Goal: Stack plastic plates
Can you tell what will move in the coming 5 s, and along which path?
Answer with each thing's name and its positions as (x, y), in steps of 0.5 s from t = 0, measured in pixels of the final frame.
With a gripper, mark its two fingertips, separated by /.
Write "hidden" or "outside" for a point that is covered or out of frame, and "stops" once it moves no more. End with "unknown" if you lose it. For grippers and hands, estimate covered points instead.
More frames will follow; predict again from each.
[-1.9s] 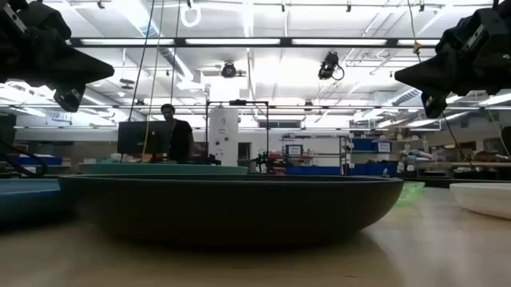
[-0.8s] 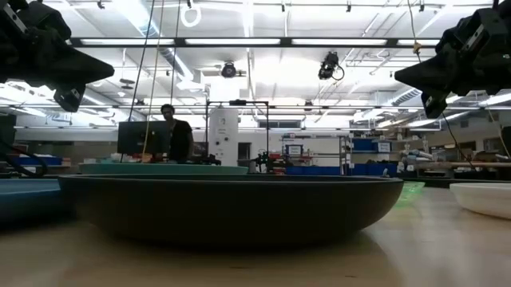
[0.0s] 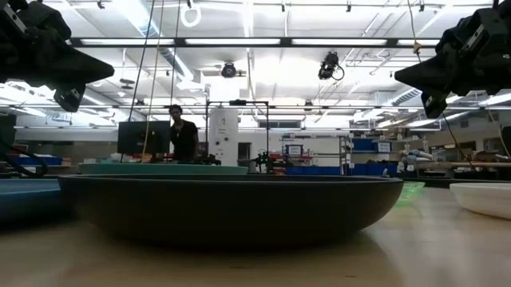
robot's left gripper: (113, 73)/(112, 72) (113, 73)/(112, 71) (116, 44)/(115, 41) (116, 22)/(115, 19) (130, 2)/outside outside outside (146, 2)/outside (142, 34)/(134, 17) (138, 40)/(132, 25) (117, 48)/(110, 34)
robot's right gripper: (394, 77)/(394, 78) (394, 77)/(394, 79) (393, 63)/(392, 64) (397, 31)/(396, 33) (376, 42)/(375, 43) (346, 21)/(346, 23) (318, 32)/(318, 34) (307, 52)/(307, 53) (279, 69)/(279, 70) (250, 102)/(249, 102) (227, 130)/(221, 126)

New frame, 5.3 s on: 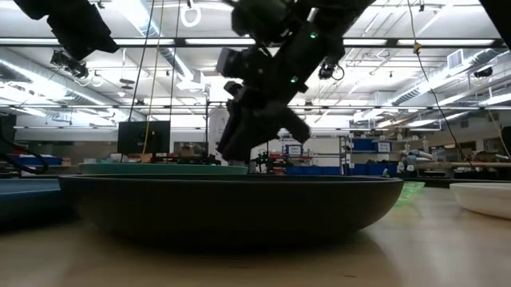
teal green plate: (164, 175) (164, 175) (168, 170) (175, 172) (181, 175) (174, 160) (158, 137) (122, 106) (85, 77) (60, 64) (40, 72)
robot's left gripper: (115, 51)/(108, 38) (114, 54)/(109, 40) (107, 67)/(103, 55) (107, 67)/(103, 55) (105, 67)/(101, 55) (108, 38)/(101, 24) (92, 59)/(80, 53) (77, 65)/(60, 59) (67, 60)/(47, 55) (30, 26)/outside outside
robot's right gripper: (221, 158)/(217, 151) (240, 158)/(243, 157) (234, 172)/(239, 172) (232, 176)/(236, 176) (226, 169)/(227, 169) (220, 153)/(221, 153) (204, 125)/(205, 125) (189, 116)/(190, 116) (179, 108)/(181, 109) (168, 95)/(170, 96) (140, 123)/(142, 125)

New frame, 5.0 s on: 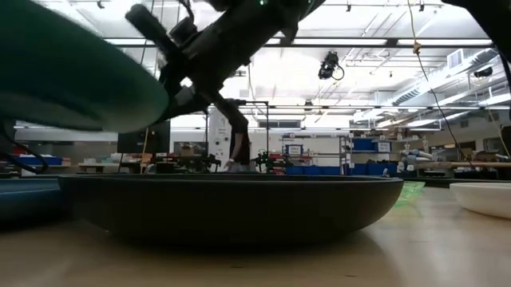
teal green plate: (40, 72) (29, 53) (28, 33) (7, 67) (4, 102) (7, 134) (9, 155) (10, 170) stops
robot's right gripper: (140, 123)/(142, 125) (129, 102)/(131, 104) (115, 83)/(118, 86) (50, 107)/(54, 109) (59, 121)/(63, 123) (76, 135)/(80, 137) (85, 167)/(89, 168) (74, 169)/(89, 174) (91, 146)/(114, 155) (129, 114)/(145, 122) (188, 138)/(199, 144)

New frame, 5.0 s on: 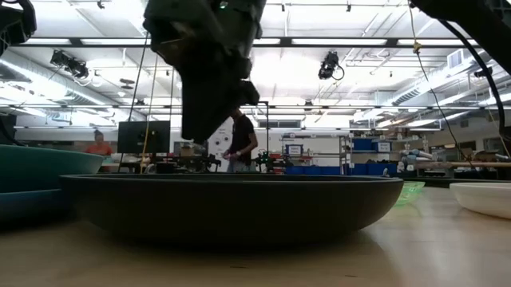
dark grey plate: (231, 208) (231, 208) (231, 208) (231, 208) (233, 206) (242, 202) (210, 145) (132, 101) (73, 70) (54, 80) (88, 118)
robot's left gripper: outside outside outside outside outside outside outside outside outside outside (91, 60)/(94, 53)
robot's right gripper: (188, 138)/(199, 144) (234, 149)/(236, 152) (235, 158)/(234, 160) (239, 193)/(238, 193) (235, 193)/(235, 193) (241, 168)/(241, 169) (223, 133)/(223, 134) (193, 124)/(194, 125) (145, 105)/(146, 106) (139, 106)/(140, 107) (162, 119)/(163, 120)

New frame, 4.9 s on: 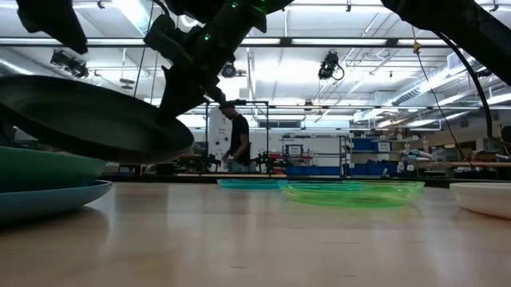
dark grey plate: (84, 119) (97, 113) (89, 89) (85, 97) (78, 97) (64, 55) (22, 51) (5, 72) (2, 109) (2, 123) hidden
robot's left gripper: (87, 54)/(87, 47) (85, 79)/(95, 69) (79, 82)/(84, 76) (77, 79)/(78, 77) (69, 76)/(70, 74) (52, 48)/(53, 44) outside outside outside outside outside
robot's right gripper: (160, 121)/(161, 121) (162, 108)/(163, 108) (156, 89)/(157, 89) (148, 82)/(151, 85) (152, 57)/(161, 65) (204, 63)/(212, 72) (232, 88)/(238, 98) (226, 81)/(232, 94) (225, 76)/(230, 90) (227, 78)/(231, 92) (229, 80)/(233, 94)

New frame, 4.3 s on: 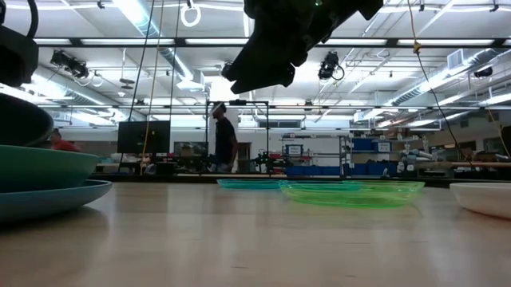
white plate: (505, 200) (505, 200) (505, 200) (505, 200) (505, 200) (505, 200) (505, 200) (505, 200) (502, 198) (498, 196) (491, 172)
robot's left gripper: outside outside outside (48, 68)/(30, 38) (74, 58)/(55, 31) (76, 55)/(58, 29) (76, 54)/(59, 26) (76, 54)/(59, 26) (76, 53)/(58, 26) (75, 53)/(57, 25) (74, 51)/(55, 22)
robot's right gripper: (226, 79)/(231, 92) (227, 78)/(231, 92) (271, 112)/(269, 125) (340, 129)/(333, 141) (459, 132)/(430, 142) outside/(494, 140) outside outside outside outside (509, 162)/(509, 162)

